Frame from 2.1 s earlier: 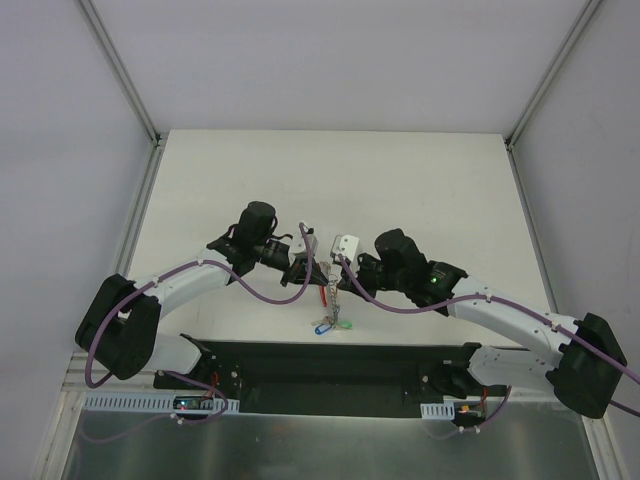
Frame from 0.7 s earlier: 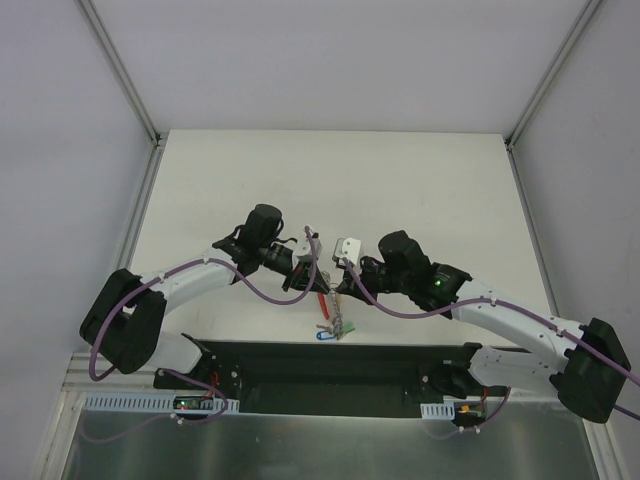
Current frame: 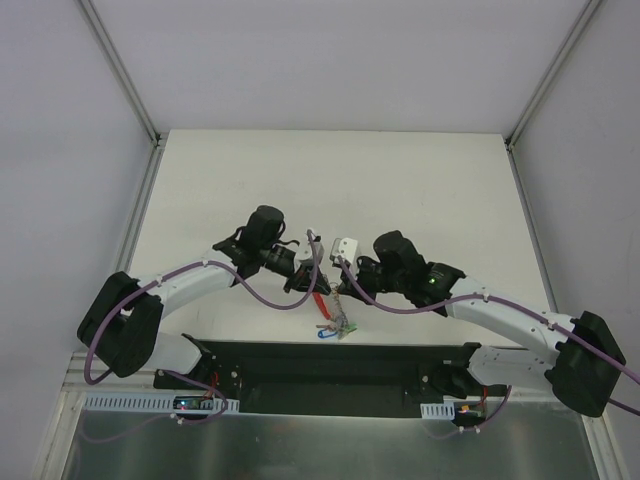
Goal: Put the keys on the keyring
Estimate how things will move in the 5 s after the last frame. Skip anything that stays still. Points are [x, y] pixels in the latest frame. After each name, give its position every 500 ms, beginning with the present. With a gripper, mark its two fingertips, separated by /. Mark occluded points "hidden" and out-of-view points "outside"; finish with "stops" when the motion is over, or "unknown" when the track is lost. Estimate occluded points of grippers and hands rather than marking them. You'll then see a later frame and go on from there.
red-handled keyring with tagged keys: [330, 305] [332, 305] [329, 305] [323, 286] [326, 285] [327, 291] [328, 292] [328, 293] [326, 283] [321, 264] [329, 272]
robot's left gripper: [333, 290]/[333, 291] [336, 293]/[336, 294] [328, 287]/[328, 288] [319, 264]/[319, 265] [319, 265]/[319, 266] [321, 274]/[321, 275] [324, 278]/[324, 279] [326, 280]/[326, 281] [320, 256]/[320, 257] [314, 248]/[315, 249] [320, 263]/[321, 264]
robot's right gripper: [338, 290]/[338, 290] [341, 277]/[341, 277] [349, 275]/[349, 275] [346, 283]/[346, 283] [345, 286]/[345, 286] [340, 279]/[340, 279] [338, 284]/[338, 284] [337, 285]/[337, 285] [341, 279]/[341, 279] stops

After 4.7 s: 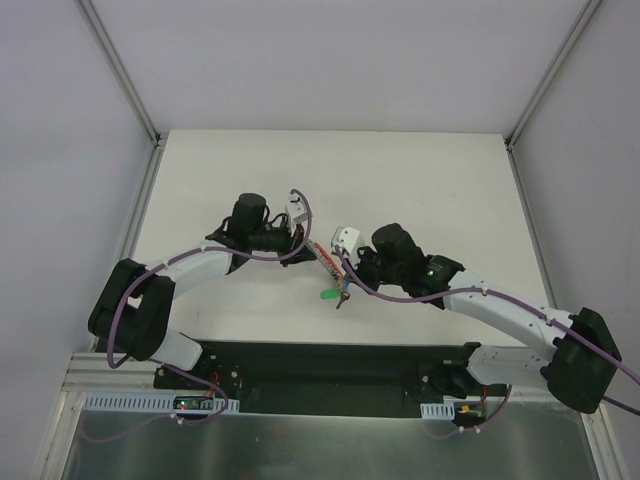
red-handled keyring with tagged keys: [328, 268] [329, 276] [331, 284] [330, 284] [330, 284] [330, 284] [330, 284] [330, 284] [330, 284] [330, 288] [330, 292]
robot's left gripper: [318, 254]/[318, 255] [323, 268]/[323, 270] [326, 275]/[326, 276] [327, 275]/[327, 276] [328, 275]/[327, 276] [328, 275]/[327, 276] [328, 275]/[327, 276] [328, 275]/[327, 276] [328, 276]/[327, 277] [329, 280]/[328, 281] [328, 284]/[328, 285]
robot's right gripper: [345, 277]/[345, 277] [343, 274]/[343, 274] [342, 276]/[342, 276] [338, 276]/[338, 276] [336, 279]/[336, 279] [336, 279]/[336, 279] [338, 277]/[338, 277] [337, 279]/[337, 279] [336, 279]/[336, 279] [335, 281]/[335, 281] [335, 285]/[335, 285]

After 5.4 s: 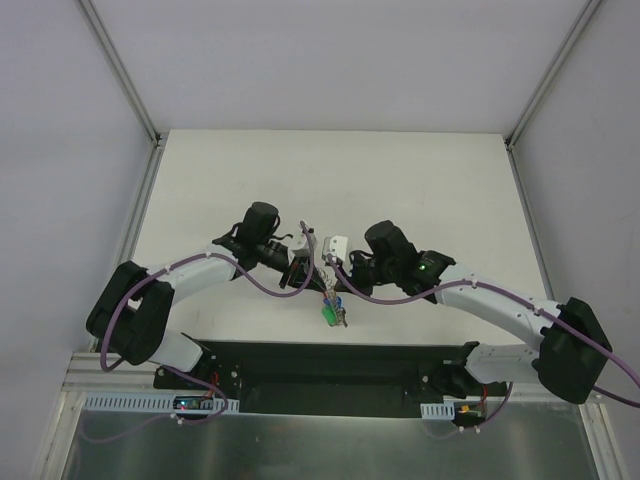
robot's left gripper: [328, 286]/[328, 287] [329, 289]/[329, 290] [330, 286]/[329, 287] [329, 286]/[328, 287] [329, 285]/[328, 286] [329, 285]/[329, 286] [329, 283]/[329, 284] [329, 280]/[329, 281] [328, 280]/[328, 281] [331, 281]/[331, 283] [326, 273]/[329, 289]

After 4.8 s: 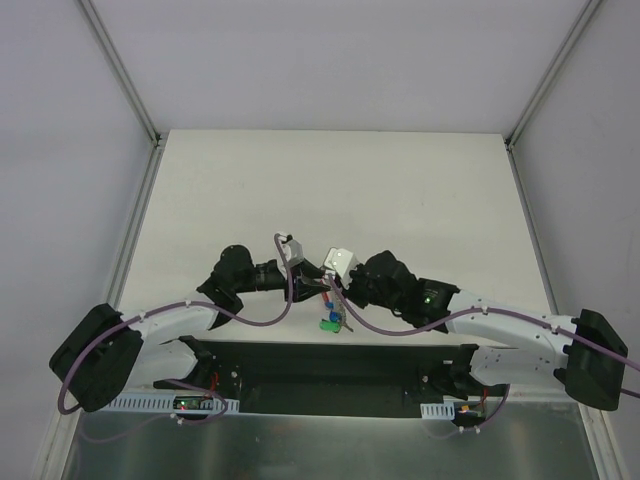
robot's right gripper: [336, 283]/[336, 283] [338, 286]/[338, 286] [337, 286]/[337, 286] [336, 287]/[336, 287] [336, 286]/[336, 286] [334, 291]/[334, 291] [337, 288]/[340, 282] [346, 281]/[349, 275] [339, 287]/[341, 282] [340, 285]/[340, 284] [341, 279]/[341, 279]

